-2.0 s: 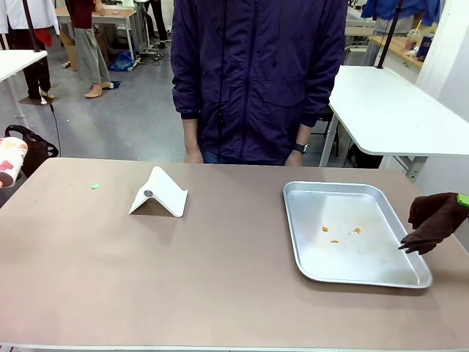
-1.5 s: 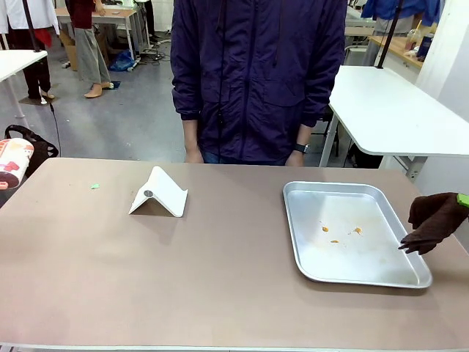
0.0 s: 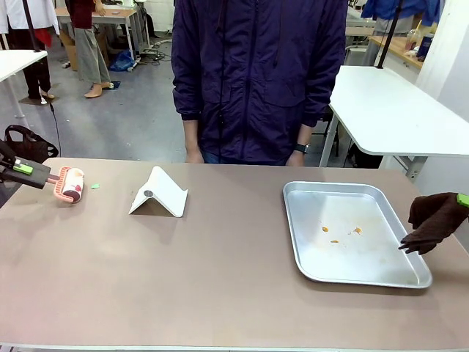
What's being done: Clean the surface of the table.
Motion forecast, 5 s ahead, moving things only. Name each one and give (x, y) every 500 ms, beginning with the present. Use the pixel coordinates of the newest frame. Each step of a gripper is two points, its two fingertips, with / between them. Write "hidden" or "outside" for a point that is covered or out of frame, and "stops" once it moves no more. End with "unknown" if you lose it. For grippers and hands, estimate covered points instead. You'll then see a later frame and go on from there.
pink lint roller with black handle: (49, 180) (52, 180) (65, 179) (87, 177) (82, 153) (23, 133) (2, 171) (0, 180) stops
dark brown cloth: (435, 221) (435, 221) (435, 221) (435, 221) (435, 221) (435, 221) (435, 221) (435, 221) (435, 221) (435, 221) (423, 222)
robot's left gripper: (31, 173)/(28, 179) (31, 173)/(27, 179) (47, 171)/(44, 176) (76, 169)/(73, 174) (67, 148)/(65, 153) outside outside stops
robot's right gripper: (455, 201)/(457, 199) (455, 201)/(457, 199) (455, 201)/(457, 199) (455, 201)/(457, 199) (455, 201)/(457, 199) (455, 201)/(457, 199) (455, 201)/(457, 199) (455, 201)/(457, 199) (455, 201)/(457, 199) (455, 201)/(457, 200) (431, 198)/(432, 197)

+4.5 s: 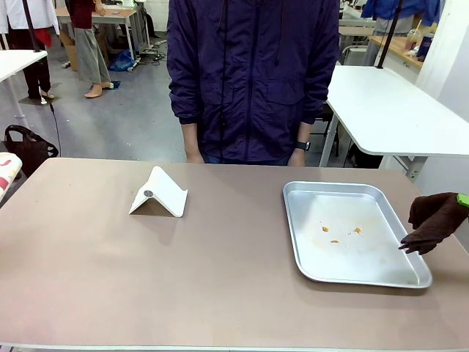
dark brown cloth: (435, 221) (423, 222) (390, 222) (370, 229) (363, 232) (354, 232) (335, 234) (318, 235) (334, 232) (354, 229) (373, 223)
robot's right gripper: (455, 201)/(457, 200) (431, 198)/(432, 197) (385, 197)/(384, 197) (369, 215)/(368, 214) (353, 230)/(352, 230) (340, 230)/(339, 230) (316, 231)/(315, 230) (305, 234)/(304, 234) (313, 229)/(312, 229) (338, 224)/(337, 223) (359, 223)/(358, 222)

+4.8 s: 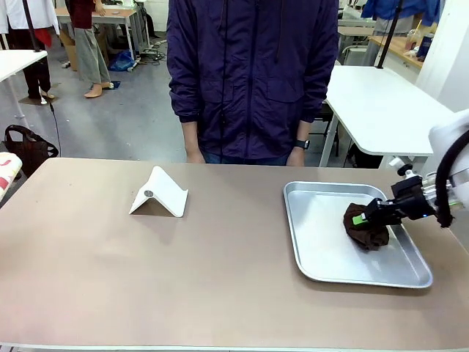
pink lint roller with black handle: (0, 178) (0, 178) (0, 178) (0, 178) (0, 178) (0, 178) (0, 178) (1, 167) (21, 131) (95, 139) (169, 158)
dark brown cloth: (366, 227) (385, 217) (405, 208) (418, 220) (431, 233) (437, 238) (437, 238) (426, 233) (365, 208) (306, 198) (261, 201)
small green paper scrap: hidden hidden hidden hidden hidden hidden hidden hidden hidden (118, 134) (190, 155)
robot's left gripper: outside outside outside outside outside outside outside outside outside (102, 117)/(100, 123) (155, 148)/(151, 152)
robot's right gripper: (355, 223)/(354, 222) (362, 211)/(362, 209) (413, 190)/(414, 188) (450, 213)/(452, 212) (458, 215)/(460, 213) (457, 215)/(459, 213) (457, 215)/(459, 213) (451, 212)/(453, 211) (372, 183)/(373, 181) (297, 169)/(297, 167) (263, 181)/(262, 179)

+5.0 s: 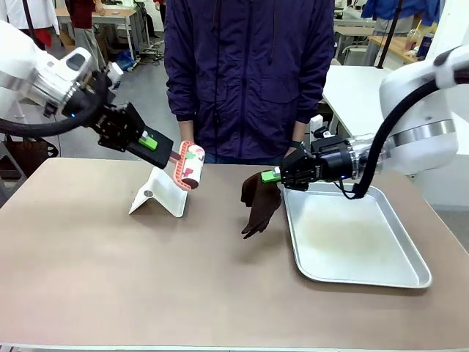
pink lint roller with black handle: (169, 158) (171, 165) (166, 172) (162, 185) stops
dark brown cloth: (261, 201) (259, 201) (256, 209) (250, 217) stops
small green paper scrap: (190, 155) (190, 163) (185, 170) (179, 182) (180, 180) (182, 182) (183, 183) stops
robot's left gripper: (155, 148)/(151, 152) (156, 153)/(152, 157) (152, 163)/(147, 166) (149, 176)/(144, 178) (155, 170)/(149, 173) (157, 173)/(150, 176) (163, 167)/(138, 177) (158, 168)/(135, 177) (149, 156)/(122, 169) (108, 141)/(89, 162) (85, 159)/(82, 185)
robot's right gripper: (263, 181)/(262, 179) (260, 180)/(260, 179) (257, 191)/(257, 189) (249, 197)/(248, 196) (247, 202)/(246, 201) (248, 203)/(247, 202) (258, 210)/(244, 193) (257, 209)/(244, 193) (263, 205)/(247, 189) (291, 205)/(276, 185) (331, 206)/(343, 175)

